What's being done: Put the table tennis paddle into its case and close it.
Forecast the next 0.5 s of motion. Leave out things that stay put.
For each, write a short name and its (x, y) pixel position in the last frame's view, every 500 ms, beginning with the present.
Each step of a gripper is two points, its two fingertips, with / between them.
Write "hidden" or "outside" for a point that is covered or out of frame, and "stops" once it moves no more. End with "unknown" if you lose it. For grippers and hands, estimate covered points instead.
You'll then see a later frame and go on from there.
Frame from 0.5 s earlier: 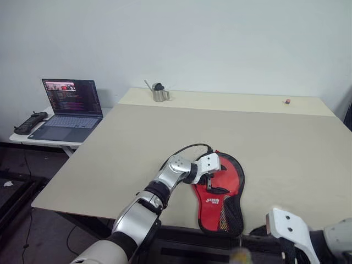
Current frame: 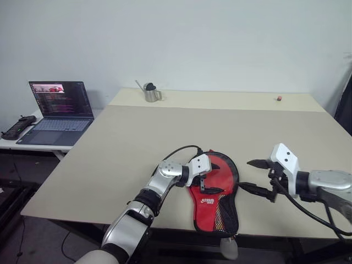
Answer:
grey zipper pull tag: (229, 249) (219, 249)
left gripper: (221, 168)/(225, 190) (187, 163)/(196, 184)
right gripper: (246, 163)/(237, 184) (233, 148)/(222, 163)

